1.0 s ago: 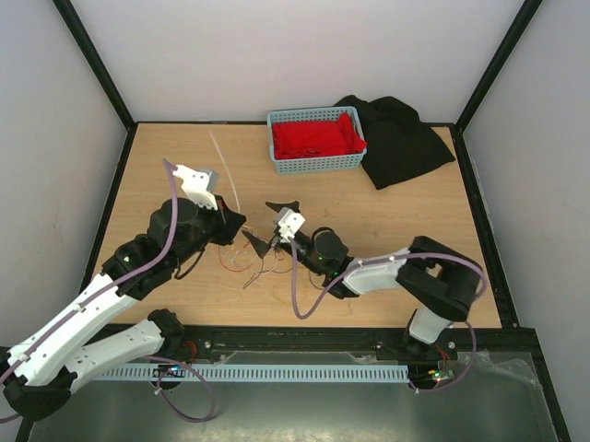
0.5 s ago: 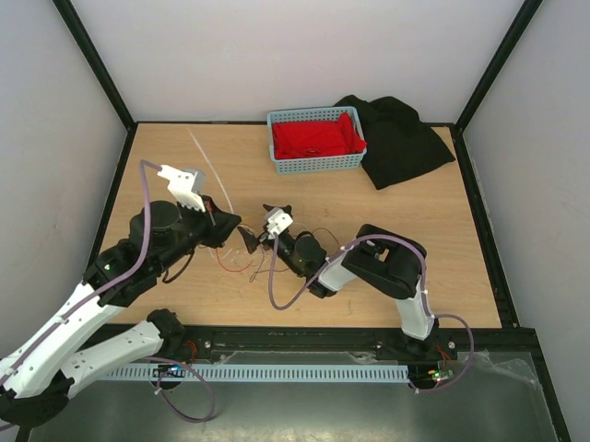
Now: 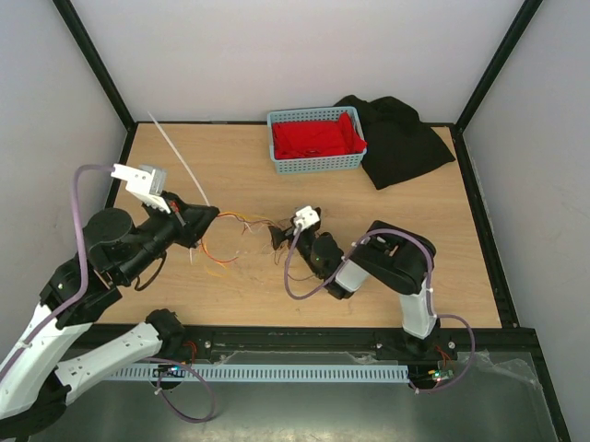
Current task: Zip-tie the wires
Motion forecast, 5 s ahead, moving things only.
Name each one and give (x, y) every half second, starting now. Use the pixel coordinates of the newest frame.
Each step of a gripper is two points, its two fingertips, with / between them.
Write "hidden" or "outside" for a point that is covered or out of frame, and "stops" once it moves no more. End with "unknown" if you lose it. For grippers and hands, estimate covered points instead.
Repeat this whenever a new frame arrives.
bundle of coloured wires: (254, 241) (269, 232) (285, 225) (286, 235) (285, 242) (285, 249) (304, 242) (313, 239) stops
white zip tie: (183, 163) (190, 167) (220, 161) (216, 167) hidden hidden hidden hidden (248, 252) stops
robot's left gripper: (219, 208)/(219, 208) (221, 213)/(222, 213) (245, 205)/(246, 206) (230, 218)/(231, 218) (236, 262)/(237, 262) (245, 272)/(245, 271) (274, 259)/(275, 259) (280, 253)/(283, 252) (260, 244)/(278, 244) (193, 215)/(223, 208) (185, 212)/(217, 210)
robot's right gripper: (269, 222)/(294, 208) (294, 207)/(321, 195) (309, 184)/(335, 163) (298, 223)/(314, 197) (307, 245)/(320, 218) (313, 222)/(331, 196) (328, 211)/(350, 189) (332, 211)/(355, 191) (334, 206)/(360, 190) (372, 196)/(402, 193) (388, 227)/(418, 230)

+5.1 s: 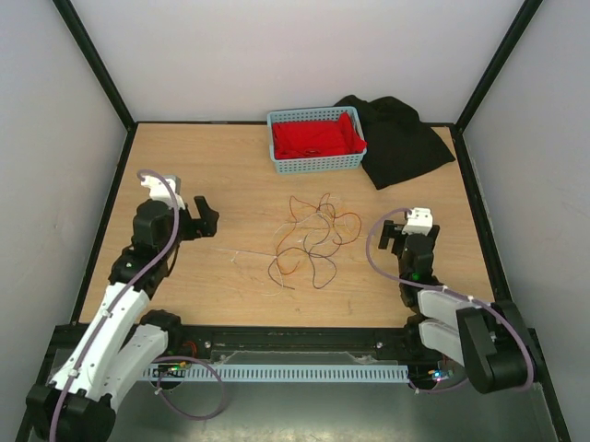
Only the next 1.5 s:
robot's left gripper: (183, 214)/(215, 212) (169, 210)/(200, 204) (180, 219)/(210, 221) (175, 207)/(205, 209)
robot's right gripper: (388, 226)/(418, 229) (384, 221)/(414, 222) (381, 210)/(411, 211) (381, 211)/(410, 212)

